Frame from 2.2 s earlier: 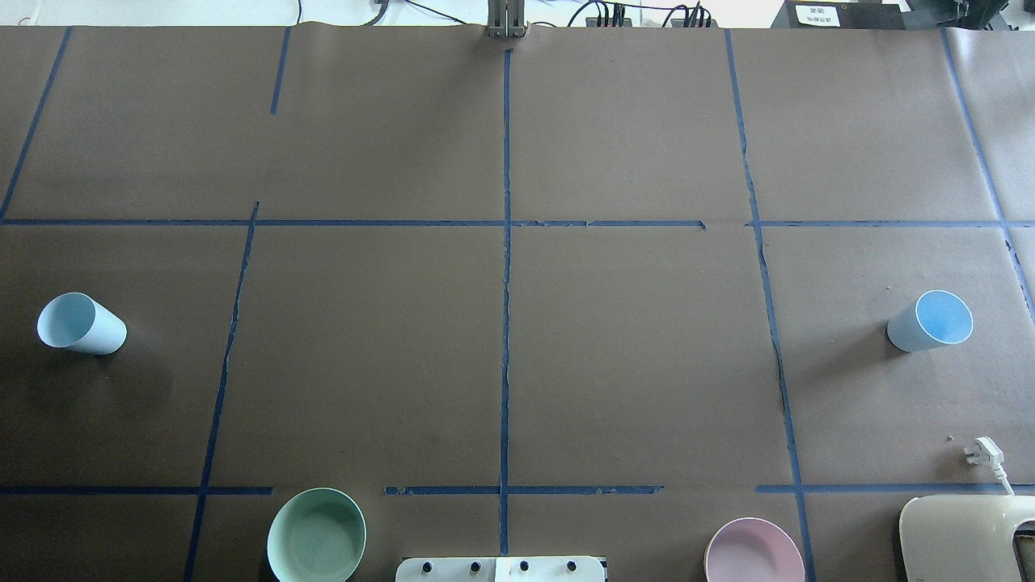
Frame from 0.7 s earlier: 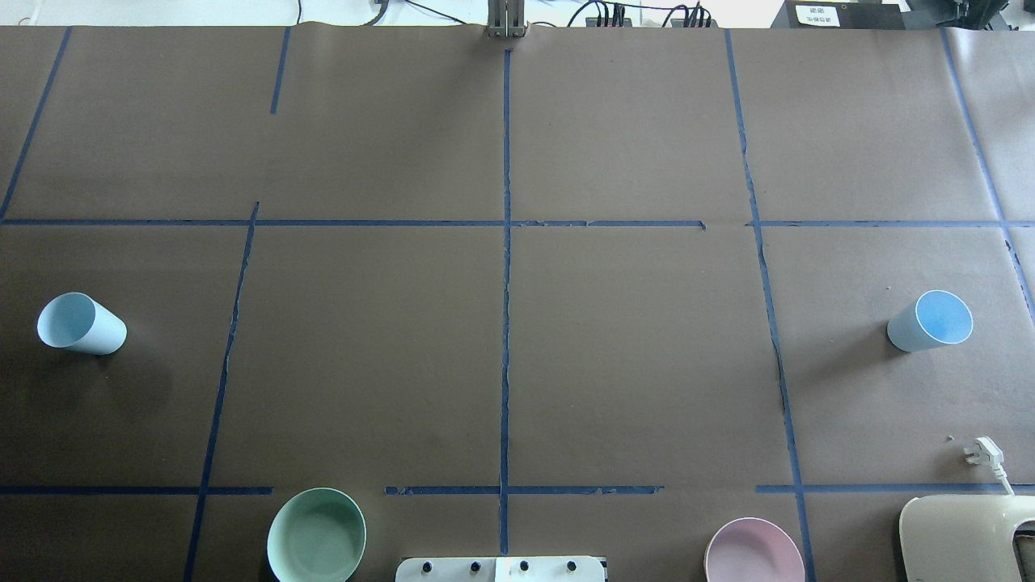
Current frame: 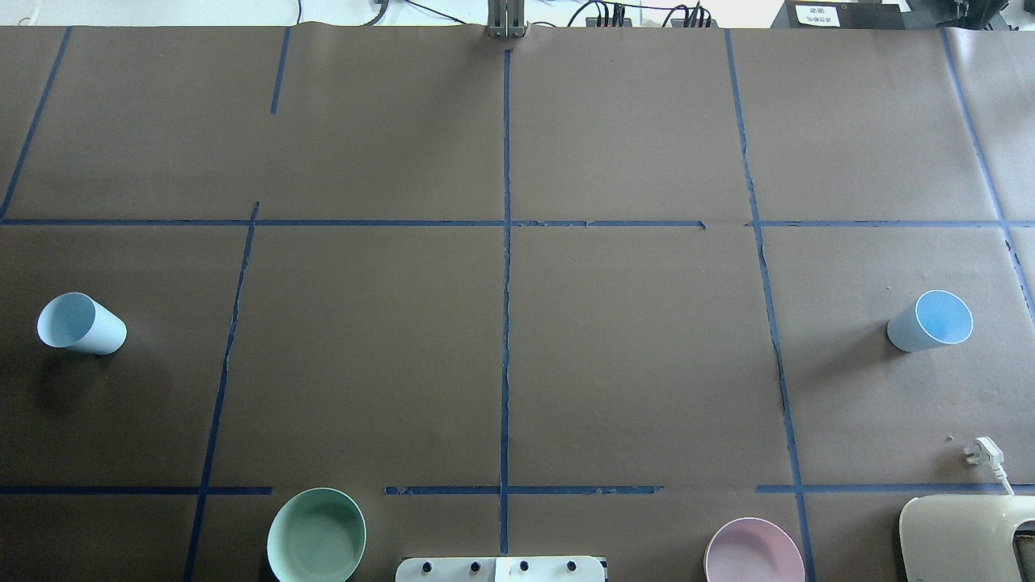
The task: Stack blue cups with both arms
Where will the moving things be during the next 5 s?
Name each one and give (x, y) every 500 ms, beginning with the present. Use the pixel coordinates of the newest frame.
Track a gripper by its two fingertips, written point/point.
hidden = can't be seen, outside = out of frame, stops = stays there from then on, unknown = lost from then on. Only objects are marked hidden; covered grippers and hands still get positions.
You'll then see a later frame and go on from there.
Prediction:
pale blue cup: (81, 323) (81, 323) (81, 323) (81, 323) (146, 304) (244, 275) (394, 272) (469, 280) (508, 284) stops
robot's left gripper: outside outside/(16, 315) outside/(42, 325) (14, 320)/(63, 327) (70, 319)/(78, 319) (218, 286)/(220, 286) (397, 285)/(399, 284) (470, 289)/(472, 288) (480, 293)/(482, 293) (482, 292)/(484, 292) (459, 285)/(502, 278)
robot's right gripper: outside outside outside outside outside outside outside outside outside outside (1008, 271)/outside

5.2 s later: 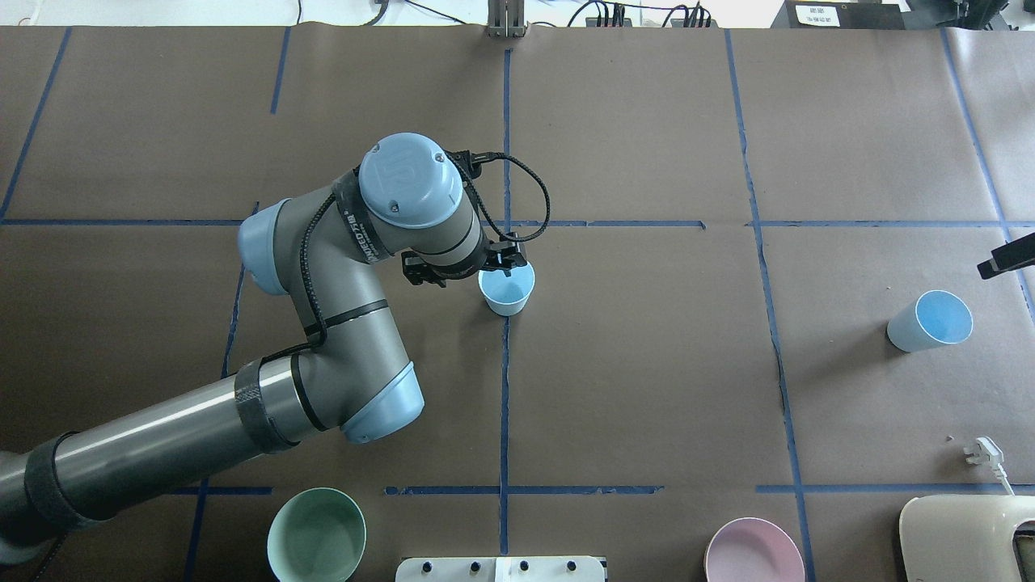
blue cup: (931, 322) (931, 322) (931, 322) (930, 322) (926, 322) (812, 260) (664, 203) (549, 223) (508, 250) (503, 256) (504, 265)
robot's left gripper: (447, 280)/(500, 271) (431, 274)/(493, 263) (431, 270)/(494, 259) (428, 265)/(491, 253) (405, 239)/(470, 225) (381, 226)/(446, 210) (339, 223)/(403, 207) (319, 227)/(383, 212) stops
robot's right gripper: (982, 273)/(1033, 266) (943, 295)/(994, 293) (948, 317)/(999, 315) (943, 329)/(984, 327) (946, 329)/(949, 328) (861, 269)/(863, 268) (677, 209)/(679, 210) (562, 227)/(564, 228) (533, 257)/(536, 257) (531, 264)/(533, 264) (521, 262)/(533, 264)

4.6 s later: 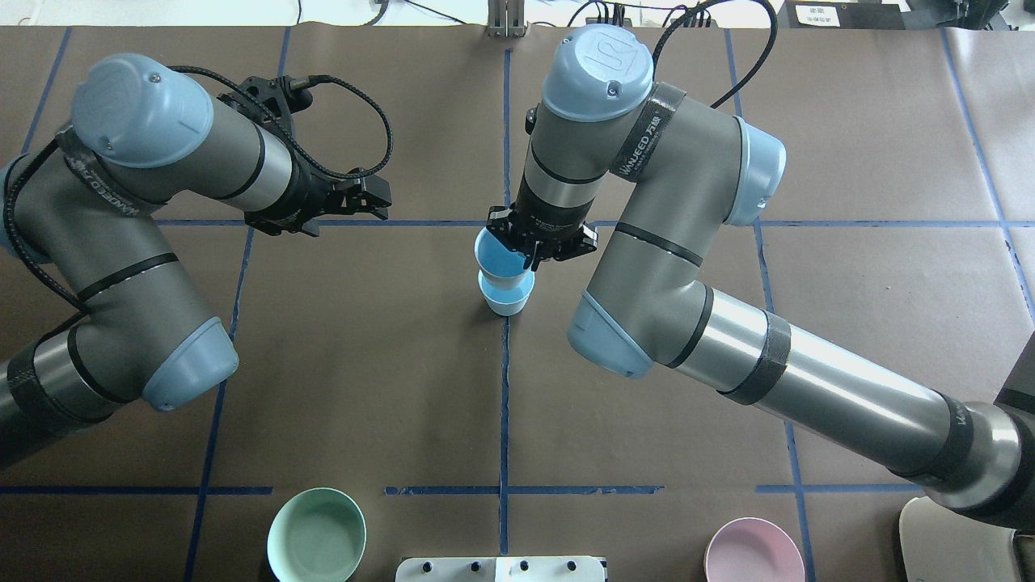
blue cup: (503, 257) (504, 266) (506, 276) stops
robot's left gripper: (317, 227)/(381, 212) (315, 225)/(379, 210) (197, 203)/(261, 199) outside/(61, 178) outside outside outside outside outside outside outside
robot's right gripper: (529, 263)/(531, 264) (520, 262)/(534, 264) (582, 228)/(638, 238) (811, 180)/(874, 180) (998, 192)/outside outside outside outside stops

